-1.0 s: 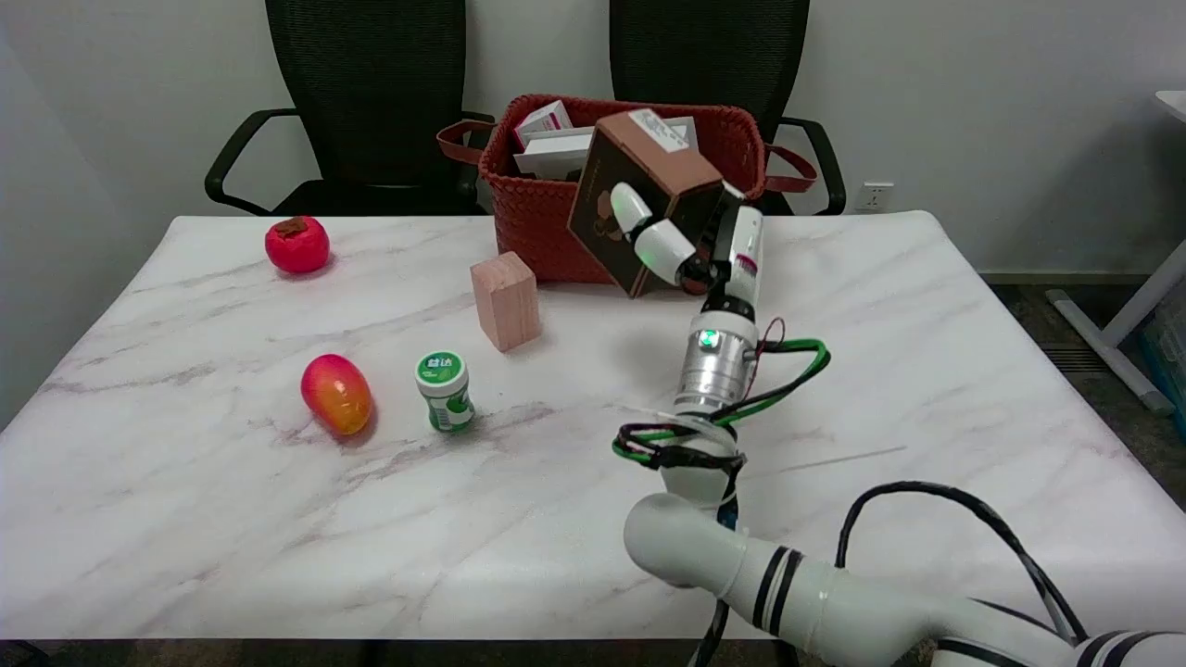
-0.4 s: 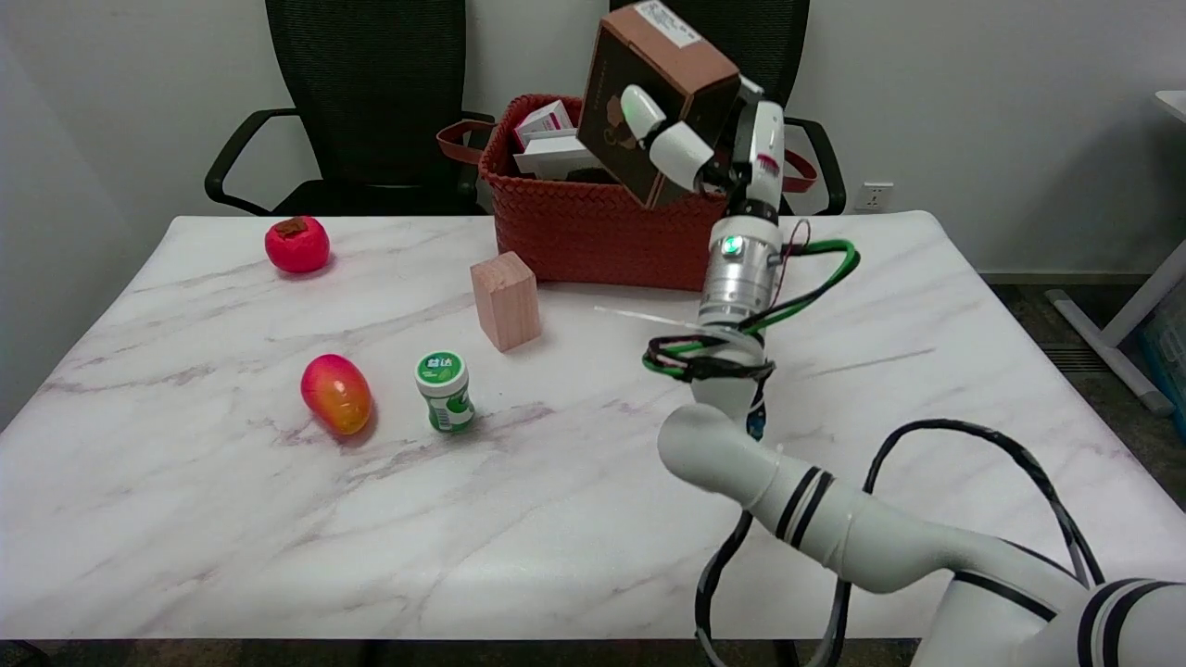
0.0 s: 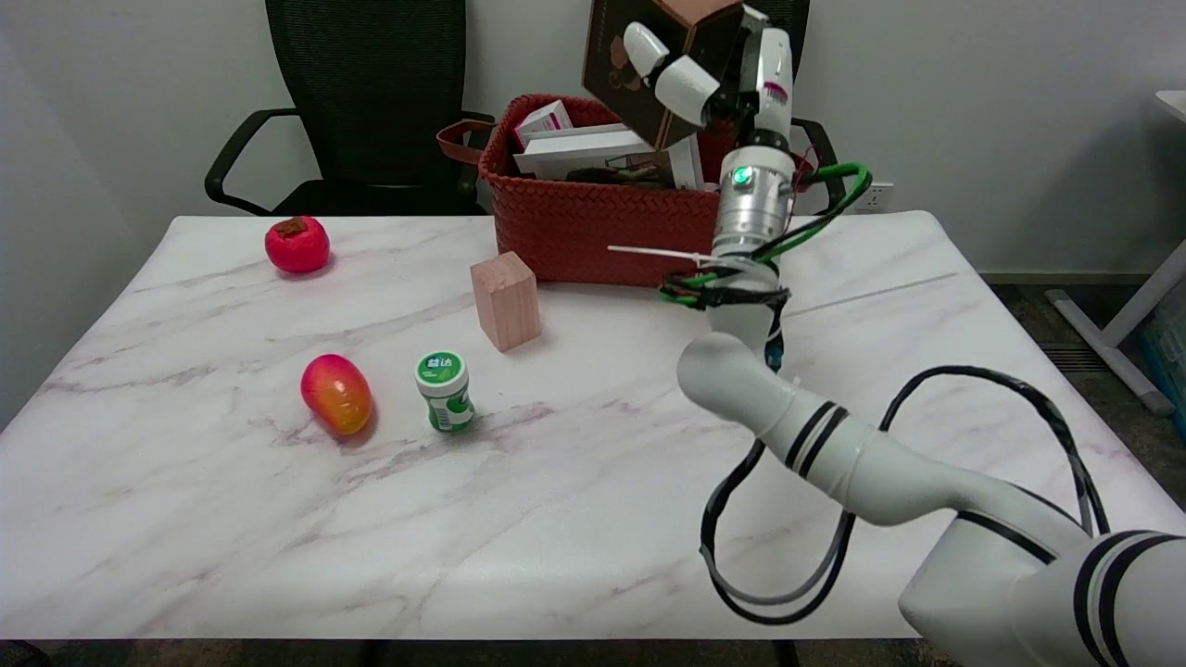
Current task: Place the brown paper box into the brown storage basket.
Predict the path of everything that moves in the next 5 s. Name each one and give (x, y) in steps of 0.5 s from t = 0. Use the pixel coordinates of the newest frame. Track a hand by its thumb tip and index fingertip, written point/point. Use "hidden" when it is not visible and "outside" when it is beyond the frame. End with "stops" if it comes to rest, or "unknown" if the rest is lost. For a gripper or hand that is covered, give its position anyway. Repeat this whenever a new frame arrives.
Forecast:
brown paper box: (667, 44) (678, 9) (689, 6) (702, 22) (706, 43) (705, 62) (703, 83) (687, 122) (663, 165) stops
white five-fingered robot hand: (632, 30)/(734, 11) (639, 0)/(739, 0) (654, 0)/(749, 0) (665, 8)/(754, 0) (670, 23)/(753, 0) (668, 40)/(751, 7) (665, 62)/(747, 24) (663, 79)/(752, 24) (654, 72)/(763, 6) (675, 47)/(790, 0) (727, 45)/(861, 0)

